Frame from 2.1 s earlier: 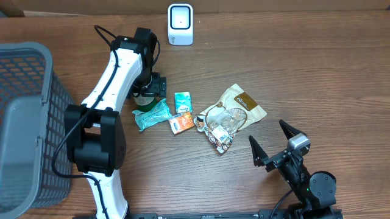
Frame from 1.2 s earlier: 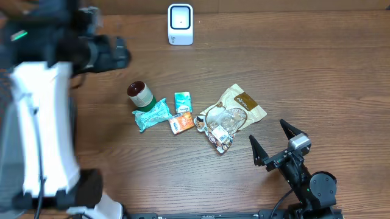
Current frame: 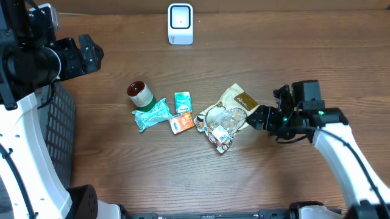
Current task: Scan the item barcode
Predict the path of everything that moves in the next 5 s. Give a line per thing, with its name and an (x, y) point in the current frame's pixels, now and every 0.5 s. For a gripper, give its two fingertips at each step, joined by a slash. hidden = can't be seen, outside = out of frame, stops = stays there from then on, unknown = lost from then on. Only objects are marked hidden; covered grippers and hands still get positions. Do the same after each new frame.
beige and brown snack pouch: (232, 117) (232, 117) (232, 117) (232, 117) (231, 118) (235, 122) (247, 132) (260, 141) (254, 133) (243, 112) (243, 112)
robot's left gripper: (61, 66)/(98, 54) (156, 65)/(156, 65) (197, 82)/(197, 82) (200, 85)/(200, 85) (159, 43)/(177, 41) (149, 42)/(184, 37) (149, 43)/(184, 39) stops
robot's right gripper: (248, 121)/(265, 127) (259, 118)/(268, 125) (254, 120)/(263, 127) (252, 106)/(260, 110) (224, 109)/(233, 108) (248, 122)/(257, 122) (248, 118)/(268, 120) (268, 155)/(286, 158) (250, 147)/(267, 151) (234, 107)/(250, 114) (235, 82)/(252, 82)

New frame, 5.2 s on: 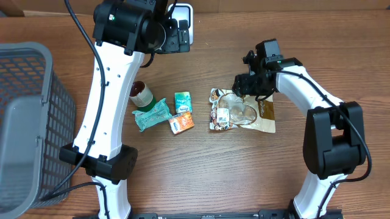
beige and brown snack pouch: (243, 112) (252, 118) (252, 118) (252, 118) (252, 118) (248, 118) (244, 118) (242, 118) stops
robot's left gripper: (147, 45)/(182, 41) (148, 46)/(183, 41) (163, 53)/(184, 50) (223, 90)/(223, 90) (227, 103)/(228, 103) (228, 105)/(228, 105) (226, 110)/(227, 110) (222, 108)/(222, 108) (210, 104)/(210, 104) (218, 105)/(218, 105) (221, 113)/(221, 113)
robot's right gripper: (235, 91)/(251, 91) (257, 120)/(275, 125) (271, 102)/(286, 108) (276, 107)/(289, 114) (274, 112)/(286, 119) (263, 121)/(274, 127) (256, 110)/(265, 115) (257, 106)/(267, 109) (254, 123)/(264, 128) (252, 110)/(265, 113) (249, 116)/(260, 120)

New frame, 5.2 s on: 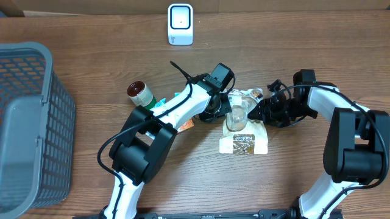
beige and brown snack pouch: (243, 121) (243, 121) (243, 121) (246, 111) (238, 101) (216, 92) (210, 74) (200, 71) hidden hidden (214, 11)
robot's left gripper: (221, 115)/(221, 115) (223, 116)/(223, 116) (221, 117)/(221, 117) (178, 81)/(190, 79) (120, 49)/(158, 45) (100, 64)/(140, 58) (63, 64)/(103, 52) (34, 69)/(75, 54) stops
robot's right gripper: (249, 118)/(259, 121) (240, 122)/(244, 124) (244, 120)/(244, 120) (252, 111)/(252, 111) (241, 103)/(241, 103) (224, 100)/(224, 100) (219, 75)/(219, 75) (205, 73)/(205, 73) (225, 26)/(225, 26) outside (203, 20)/(203, 20)

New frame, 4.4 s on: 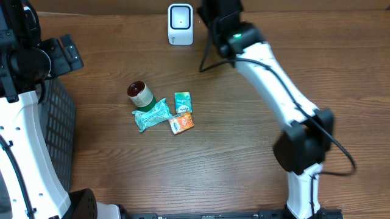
beige and brown snack pouch: hidden (211, 11) (223, 12) (234, 13) (259, 31) (304, 82) (298, 110) stops
robot's right gripper: outside (202, 17)/(202, 17) (205, 20)/(205, 20) (209, 18)/(209, 18) (288, 22)/(288, 22) (309, 81)/(309, 81) (312, 100)/(323, 110) (273, 82)/(286, 88) (201, 106)/(201, 106) (167, 118)/(167, 118) (174, 131)/(176, 132)

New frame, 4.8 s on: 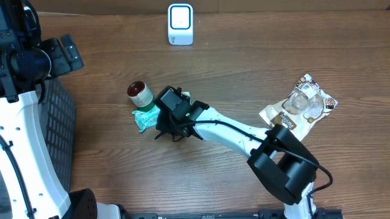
orange tissue pack: hidden hidden hidden (205, 114) (205, 114) (205, 114) (203, 113) (206, 96) (211, 70) (209, 65) (202, 72)
robot's right gripper: (166, 126)/(168, 126) (199, 135)/(202, 135) (209, 120)/(217, 120) (212, 116)/(223, 117) (212, 121)/(214, 122) (210, 120)/(216, 121) (208, 126)/(208, 126) (212, 97)/(212, 97) (216, 79)/(216, 79) (216, 76)/(216, 76) (203, 83)/(203, 83)

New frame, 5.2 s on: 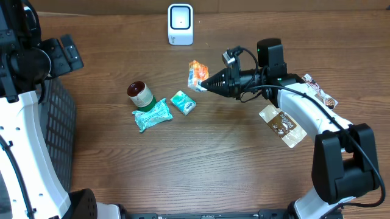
orange tissue pack: (198, 76) (210, 77) hidden hidden (183, 10) (176, 6) (200, 27) (245, 63) (290, 99) hidden hidden
robot's right gripper: (204, 87)/(204, 87) (214, 83)/(215, 83) (205, 8)/(205, 8) (196, 5)/(196, 5) (196, 17)/(196, 17) (191, 21)/(191, 21) (202, 26)/(202, 26) (266, 71)/(266, 71) (302, 111)/(303, 112) (283, 100)/(293, 105) (207, 100)/(217, 100)

